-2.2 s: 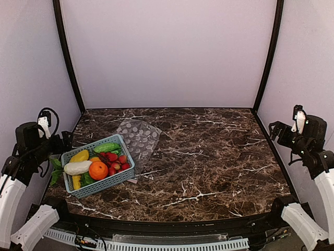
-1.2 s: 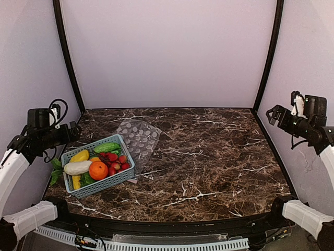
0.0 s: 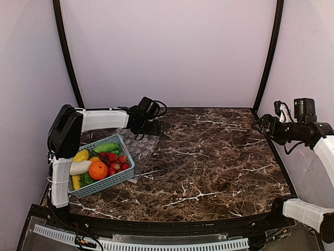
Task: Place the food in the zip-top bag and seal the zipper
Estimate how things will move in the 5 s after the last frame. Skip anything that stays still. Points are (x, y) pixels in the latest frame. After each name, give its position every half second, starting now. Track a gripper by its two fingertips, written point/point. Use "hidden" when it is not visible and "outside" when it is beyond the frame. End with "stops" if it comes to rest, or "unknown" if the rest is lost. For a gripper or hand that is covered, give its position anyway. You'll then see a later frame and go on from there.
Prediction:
clear dotted zip-top bag: (133, 147) (133, 147) (133, 147) (133, 147) (143, 146) (160, 136) (167, 129) (174, 122) (176, 120) (174, 121) (178, 126)
blue basket of toy produce: (98, 167) (98, 167) (98, 167) (98, 167) (106, 163) (123, 156) (124, 157) stops
left gripper: (163, 131)/(162, 126) (163, 139)/(161, 133) (161, 136)/(160, 134) (161, 135)/(161, 133) (166, 125)/(166, 123) (173, 107)/(172, 105) (176, 96)/(175, 95) (177, 86)/(176, 85) (178, 83)/(177, 82) (177, 83)/(177, 82) (178, 90)/(178, 89)
right gripper: (252, 127)/(255, 123) (250, 127)/(253, 123) (248, 128)/(251, 124) (247, 127)/(250, 124) (246, 127)/(249, 124) (246, 127)/(249, 124) (240, 127)/(242, 124) (221, 134)/(223, 132) (199, 147)/(200, 145) (183, 155)/(184, 153) (178, 156)/(180, 153)

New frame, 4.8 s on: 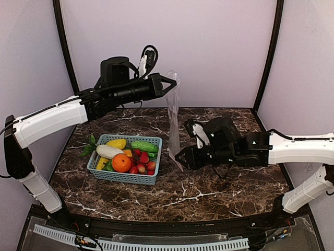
clear dotted zip-top bag: (174, 121) (187, 136) (199, 152) (211, 164) (210, 157) (207, 147) (206, 138) (208, 134) (210, 137) (209, 143) (207, 149)
left gripper: (177, 84)/(176, 82) (181, 105)/(181, 103) (185, 126)/(185, 123) (186, 149)/(186, 146) (181, 163)/(181, 160) (179, 155)/(178, 153) (183, 153)/(182, 150) (185, 148)/(183, 146) (185, 145)/(183, 143) (183, 144)/(181, 142) (180, 143)/(179, 142)
right gripper: (175, 158)/(176, 156) (186, 150)/(187, 147) (197, 141)/(198, 139) (208, 135)/(208, 133) (211, 129)/(212, 127) (221, 113)/(221, 112) (226, 102)/(227, 101) (230, 96)/(231, 95) (232, 100)/(233, 99) (234, 109)/(235, 107) (236, 117)/(237, 114)

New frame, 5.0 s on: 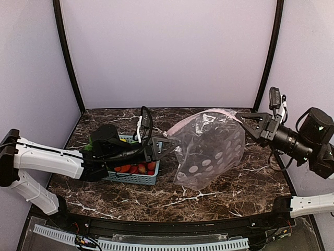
clear dotted zip-top bag: (208, 148) (198, 162) (186, 172) (185, 174) (188, 174) (188, 175) (190, 176) (193, 175) (199, 173) (201, 172) (201, 172)
left gripper: (181, 143)/(180, 141) (170, 150)/(170, 148) (169, 152)/(168, 150) (170, 152)/(170, 151) (173, 154)/(173, 152) (175, 154)/(174, 153) (175, 154)/(174, 153) (175, 154)/(175, 152) (176, 155)/(176, 152) (177, 151)/(177, 147) (184, 150)/(184, 146)
right gripper: (235, 117)/(236, 115) (245, 117)/(248, 114) (226, 116)/(229, 113) (190, 130)/(191, 127) (173, 136)/(173, 133) (168, 137)/(169, 135) (167, 139)/(168, 137) (168, 139)/(169, 137) (172, 138)/(173, 136) (176, 137)/(177, 135) (175, 137)/(176, 136)

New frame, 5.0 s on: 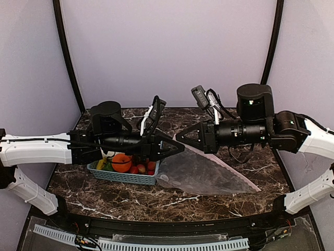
clear dotted zip-top bag: (201, 172) (200, 172) (200, 172) (199, 173) (197, 172) (193, 171) (192, 171) (191, 171) (189, 170) (187, 170) (184, 169)
left gripper: (184, 150)/(184, 146) (184, 148)/(184, 145) (184, 148)/(184, 146) (183, 147)/(183, 145) (181, 145)/(181, 144) (175, 142)/(175, 141) (172, 140)/(172, 139) (169, 139)/(169, 137) (166, 137)/(166, 136) (164, 136)/(164, 135) (161, 137)/(161, 135)
right gripper: (175, 138)/(176, 136) (176, 136)/(176, 135) (177, 137)/(177, 135) (178, 138)/(179, 136) (179, 138)/(180, 136) (180, 139)/(181, 137) (181, 139)/(182, 138) (182, 140)/(183, 138) (184, 141)/(185, 139) (186, 142)/(187, 140) (187, 143)/(188, 141)

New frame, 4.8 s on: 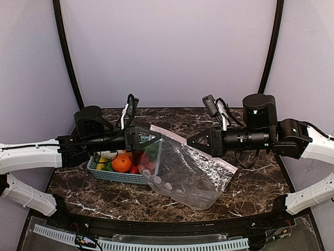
clear dotted zip-top bag: (185, 169) (182, 169) (180, 168) (177, 168) (174, 167) (172, 166) (170, 166) (168, 166) (167, 166) (167, 169) (168, 172)
left gripper: (162, 136)/(162, 135) (159, 137)/(159, 135) (155, 137)/(155, 135) (152, 137)/(152, 135) (149, 136)/(149, 134) (145, 135)/(145, 133) (143, 134)/(143, 133) (141, 135)/(141, 133) (139, 135)/(139, 133) (141, 137)/(141, 135) (144, 139)/(144, 137)
right gripper: (187, 142)/(187, 141) (187, 144)/(188, 142) (188, 144)/(189, 142) (189, 144)/(189, 143) (189, 144)/(190, 142) (190, 143)/(190, 142) (192, 145)/(193, 143) (196, 146)/(197, 144) (201, 147)/(201, 146) stops

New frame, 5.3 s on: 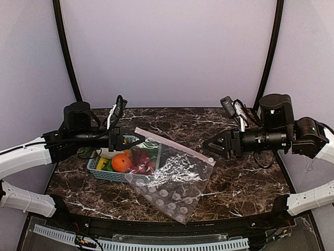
clear dotted zip-top bag: (169, 174) (169, 185) (169, 185) (169, 185) (169, 185) (169, 185) (169, 184) (169, 184) (177, 176) (200, 154) (223, 134)
left gripper: (145, 140)/(145, 138) (149, 150)/(149, 149) (150, 151)/(150, 149) (150, 151)/(150, 149) (150, 151)/(150, 149) (150, 151)/(150, 149) (150, 151)/(150, 149) (150, 151)/(150, 149) (147, 146)/(147, 143) (140, 134)/(140, 131) (139, 128)/(139, 124)
right gripper: (202, 146)/(203, 143) (191, 149)/(192, 146) (188, 159)/(189, 155) (186, 161)/(187, 158) (185, 162)/(186, 159) (184, 159)/(185, 156) (184, 163)/(185, 159) (183, 164)/(184, 161) (194, 153)/(195, 151) (219, 131)/(220, 130) (224, 124)/(225, 122)

